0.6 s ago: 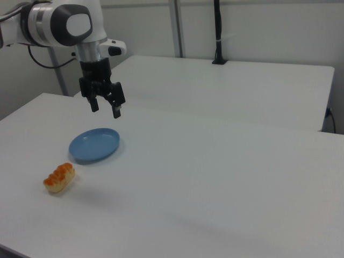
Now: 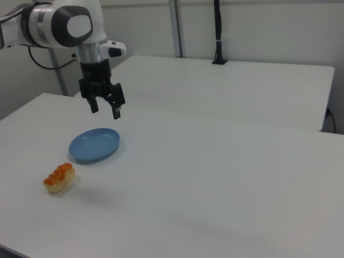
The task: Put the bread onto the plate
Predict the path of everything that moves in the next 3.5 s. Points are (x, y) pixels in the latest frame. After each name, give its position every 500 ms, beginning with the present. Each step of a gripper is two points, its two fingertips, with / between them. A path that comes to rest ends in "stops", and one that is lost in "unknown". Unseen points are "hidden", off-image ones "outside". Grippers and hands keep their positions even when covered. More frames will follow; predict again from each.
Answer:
orange-topped bread roll: (59, 178) (59, 178) (58, 178) (59, 172) (65, 152) (76, 149) (86, 145) (91, 143)
gripper: (118, 117)/(97, 112) (83, 140)/(62, 137) (71, 172)/(53, 170) (65, 177)/(56, 176) (68, 143)/(66, 142) (92, 138)/(90, 137) (102, 134)/(87, 129) (109, 109)/(90, 106)

